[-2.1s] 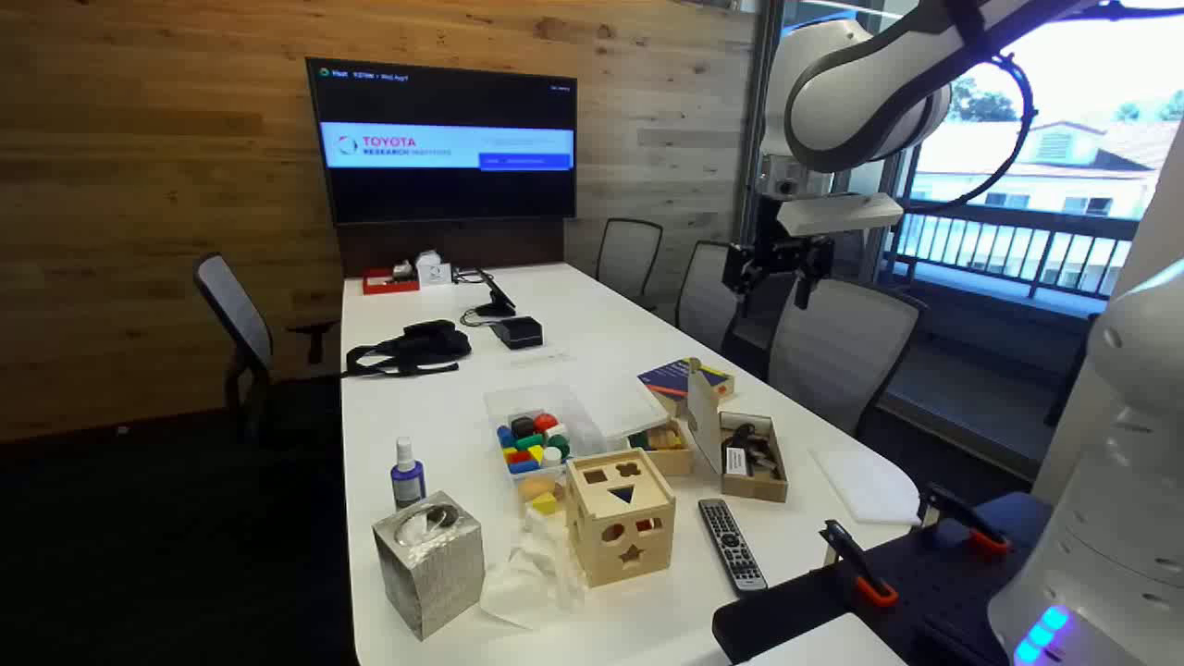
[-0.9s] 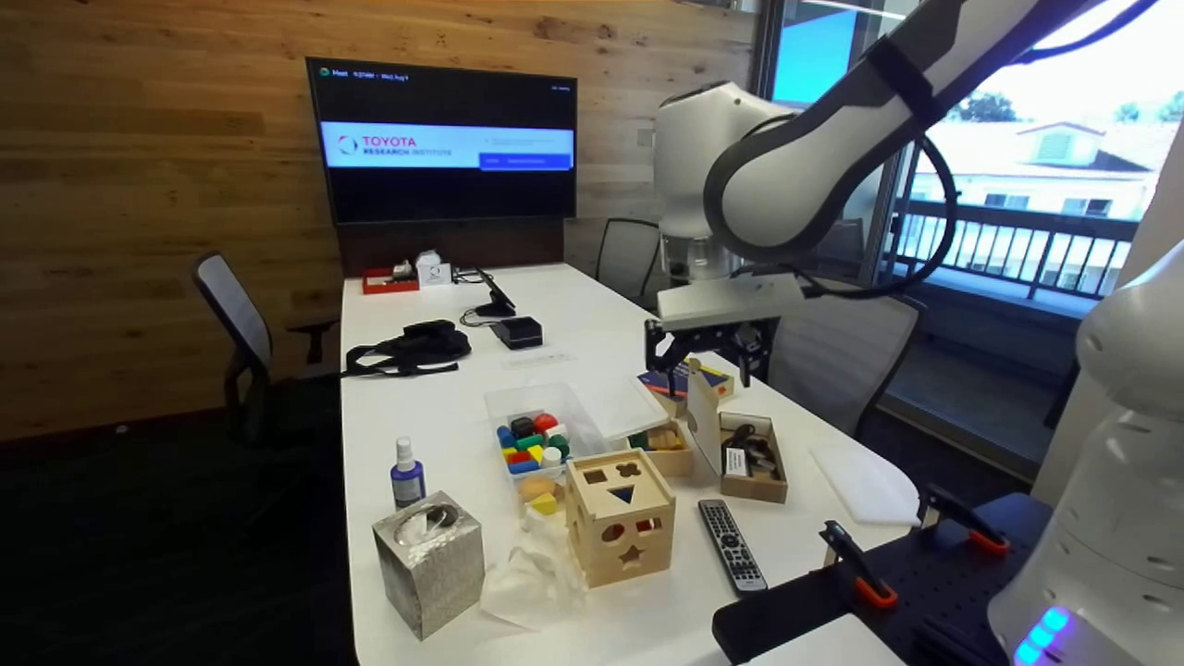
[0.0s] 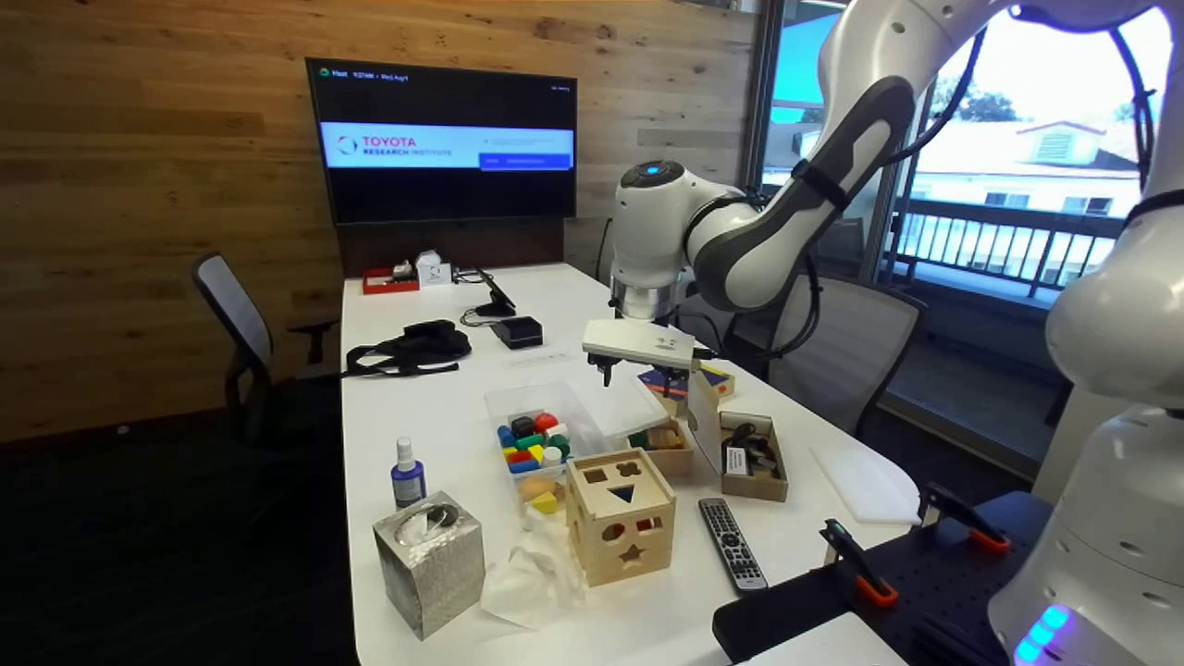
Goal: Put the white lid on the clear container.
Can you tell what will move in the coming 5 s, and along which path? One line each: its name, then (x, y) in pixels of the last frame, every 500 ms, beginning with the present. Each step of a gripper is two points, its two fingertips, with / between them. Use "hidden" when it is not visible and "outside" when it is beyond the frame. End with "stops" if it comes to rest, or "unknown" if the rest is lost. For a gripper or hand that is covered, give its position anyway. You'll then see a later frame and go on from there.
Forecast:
gripper: (662, 393)/(608, 383) (617, 429)/(570, 419) (603, 434)/(557, 423) (612, 425)/(570, 411) (634, 404)/(598, 387) (669, 419)/(634, 403) (676, 439)/(643, 421) (664, 438)/(634, 417) (651, 432)/(625, 409) (648, 434)/(628, 413) (639, 424)/(631, 416)

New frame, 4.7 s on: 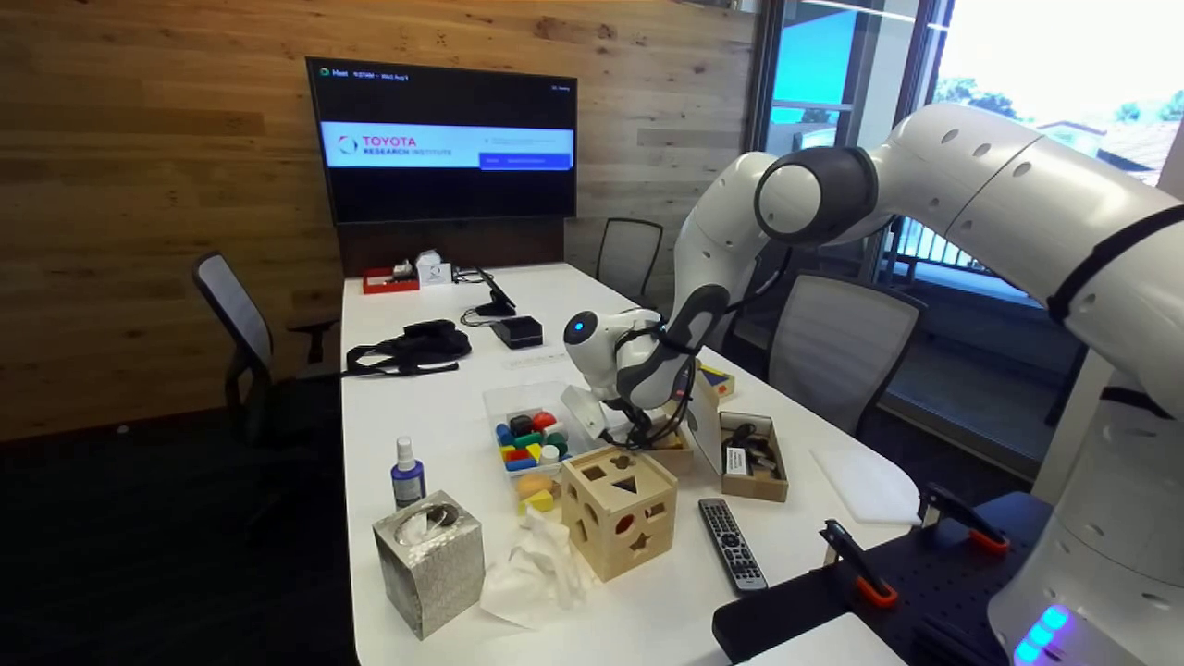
white lid: (616, 407) (613, 402) (603, 379) (592, 352) (582, 349) (572, 374) (562, 397) (561, 400) (559, 405) (550, 419) (536, 426)
gripper: (644, 431)/(631, 416) (637, 421)/(631, 413) (634, 404)/(629, 396) (631, 361)/(627, 352) (629, 354)/(624, 345) (631, 376)/(625, 367) (629, 401)/(621, 391) (618, 416)/(611, 406) (617, 413)/(613, 402) (602, 453)/(598, 441) (581, 460)/(578, 448)

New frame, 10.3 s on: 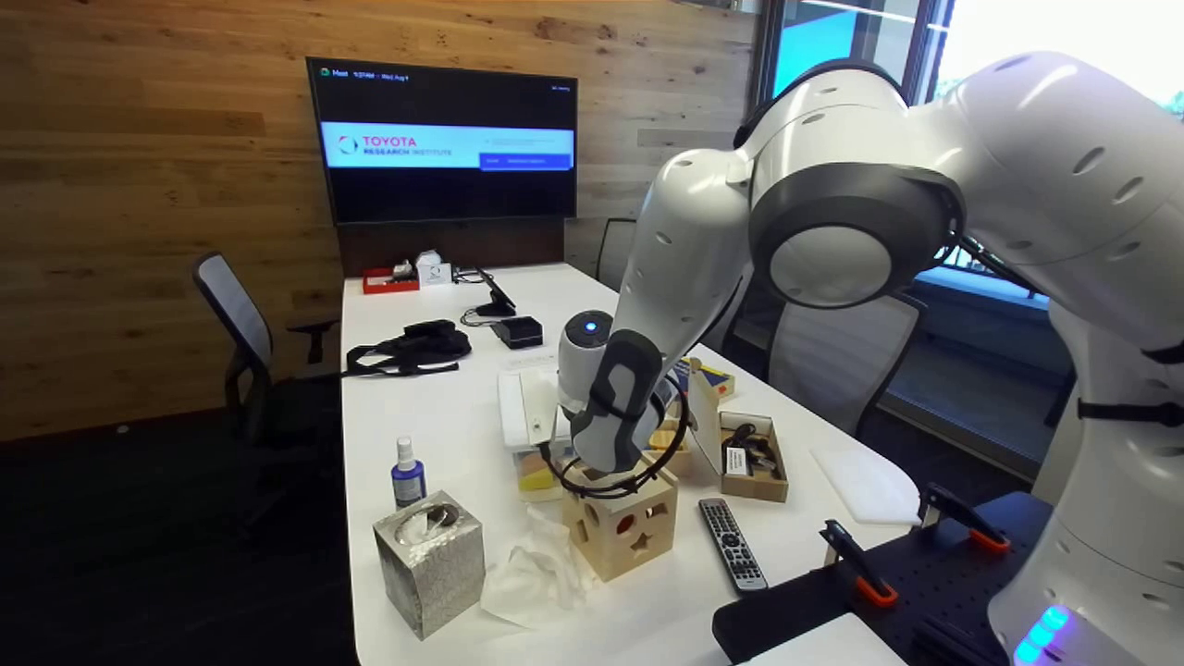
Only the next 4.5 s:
gripper: (581, 442)/(578, 427) (589, 446)/(581, 410) (583, 443)/(575, 404) (579, 431)/(572, 397) (574, 433)/(569, 404) (564, 445)/(559, 416) (562, 443)/(557, 415) (564, 444)/(556, 417) (559, 437)/(551, 409) (551, 396)/(541, 370)

